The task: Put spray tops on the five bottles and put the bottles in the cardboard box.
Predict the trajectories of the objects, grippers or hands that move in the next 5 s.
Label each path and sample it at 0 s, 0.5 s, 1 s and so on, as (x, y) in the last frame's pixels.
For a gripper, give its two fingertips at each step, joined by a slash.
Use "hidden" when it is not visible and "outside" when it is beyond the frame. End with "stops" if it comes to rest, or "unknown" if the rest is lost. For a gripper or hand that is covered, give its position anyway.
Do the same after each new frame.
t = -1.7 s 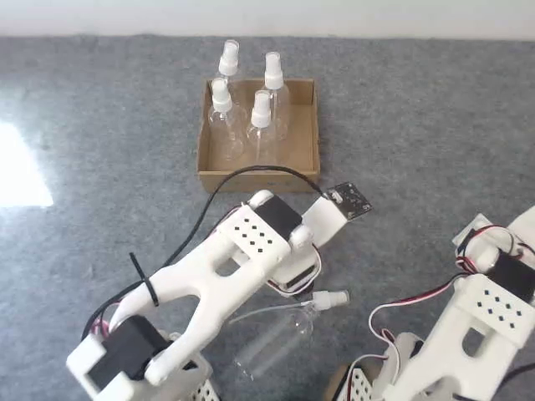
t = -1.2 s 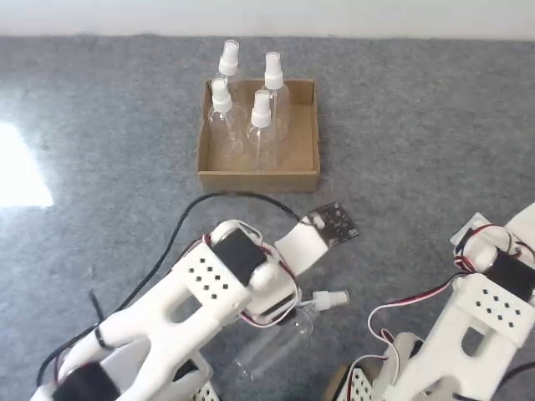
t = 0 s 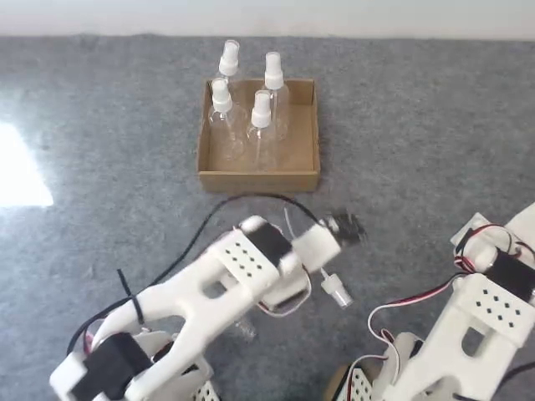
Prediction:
clear plastic bottle: (214, 306) (220, 297) (221, 295) (221, 295) (221, 295) (221, 295) hidden hidden hidden hidden (221, 306)
left gripper: (263, 280)/(283, 301) (249, 251)/(267, 268) (193, 233)/(215, 244) (139, 211)/(163, 208) (107, 215)/(128, 206) (75, 216)/(90, 202) (72, 213)/(86, 200) (69, 210)/(83, 197) stops
right gripper: (485, 251)/(469, 237) (485, 251)/(469, 237) (482, 244)/(466, 232) (473, 240)/(457, 229) (411, 224)/(390, 221) (301, 230)/(283, 238) (276, 247)/(259, 262) (251, 265)/(236, 285) (232, 278)/(220, 301) (231, 280)/(220, 300) (243, 276)/(233, 295)

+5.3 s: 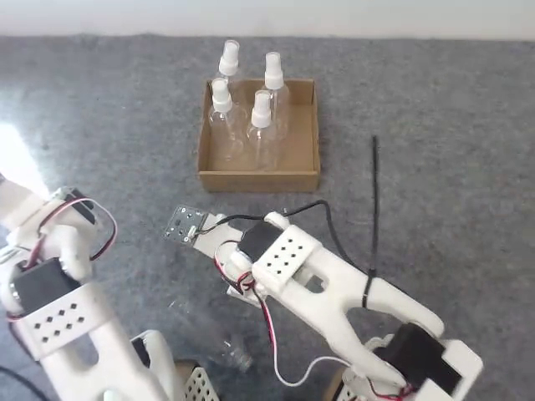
clear plastic bottle: (209, 335) (217, 324) hidden hidden hidden hidden (289, 244) (325, 223) (343, 216) stops
left gripper: (65, 207)/(79, 194) (45, 211)/(56, 198) stops
right gripper: (255, 276)/(244, 296) (236, 291)/(222, 315) (222, 311)/(214, 342) (224, 307)/(216, 329) (248, 285)/(235, 306) (272, 262)/(254, 283) (300, 241)/(276, 256) (334, 224)/(302, 224) (353, 221)/(324, 206) (356, 221)/(327, 203) (360, 223)/(331, 206)

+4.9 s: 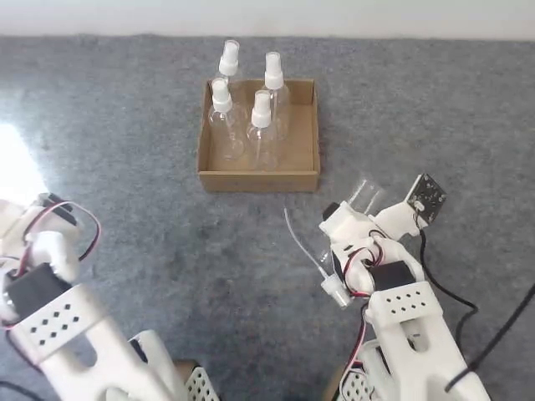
clear plastic bottle: (347, 218) (336, 212) (328, 206) (328, 206) (329, 207) (329, 208) (332, 217) (334, 223) (334, 223) (341, 233) (346, 240)
right gripper: (357, 224)/(328, 207) (373, 219)/(347, 201) (384, 209)/(360, 191) (378, 185)/(350, 171) (368, 192)/(341, 184) (357, 199)/(333, 196) (367, 206)/(342, 207) (372, 210)/(346, 212) (363, 209)/(339, 211) (372, 217)/(349, 219) (377, 225)/(353, 230)

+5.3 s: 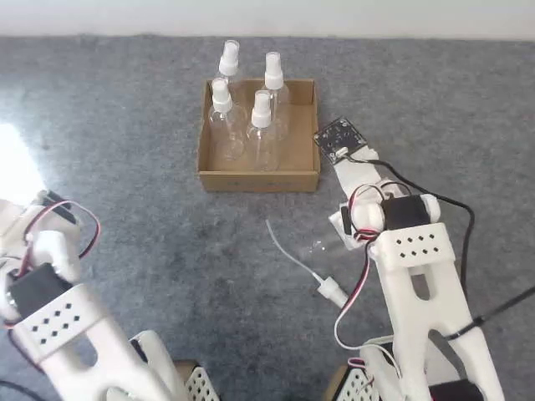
right gripper: (372, 226)/(347, 237) (357, 231)/(339, 252) (345, 234)/(334, 264) (339, 234)/(334, 271) (342, 235)/(339, 277) (344, 235)/(344, 283) (344, 236)/(346, 280) (344, 239)/(348, 281) (342, 246)/(347, 287) (347, 244)/(347, 277) (358, 242)/(348, 270)

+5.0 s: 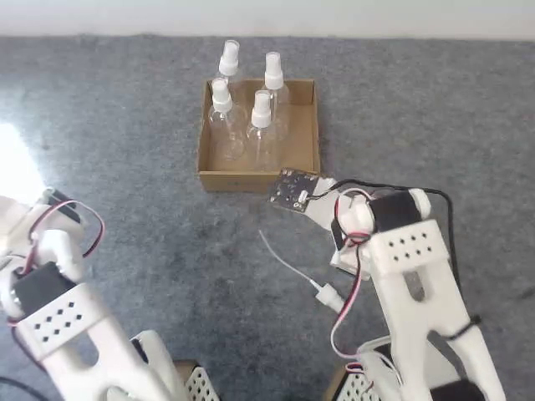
left gripper: (47, 206)/(58, 192) (47, 206)/(58, 192) (54, 203)/(67, 188) (60, 200)/(76, 184) (93, 195)/(115, 183) (133, 191)/(162, 183) (161, 197)/(205, 195) (196, 208)/(245, 217) (230, 227)/(277, 247) (253, 248)/(291, 276) (275, 266)/(304, 296)
right gripper: (358, 242)/(348, 270) (359, 240)/(338, 261) (368, 237)/(343, 253) (376, 234)/(348, 245) (382, 232)/(353, 240) (388, 230)/(358, 235) (395, 228)/(366, 231) (405, 225)/(376, 227) (416, 224)/(387, 224) (430, 223)/(401, 220) (447, 222)/(418, 216)

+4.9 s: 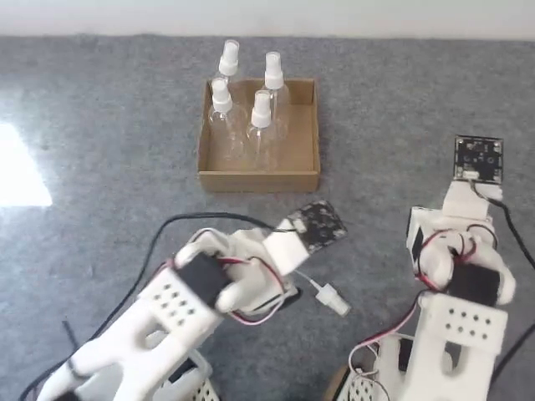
white spray top with tube: (313, 282) (313, 282) (316, 280) (315, 278) hidden (293, 284) hidden hidden hidden (261, 253) (261, 253)
left gripper: (267, 262)/(300, 292) (303, 282)/(322, 312) (317, 274)/(328, 307) (317, 274)/(326, 300) (313, 276)/(321, 301) (298, 275)/(307, 301) (276, 273)/(293, 304) (267, 263)/(287, 295) (267, 248)/(287, 278) (267, 234)/(287, 261) (267, 231)/(283, 254)
right gripper: (444, 224)/(415, 219) (458, 213)/(430, 206) stops

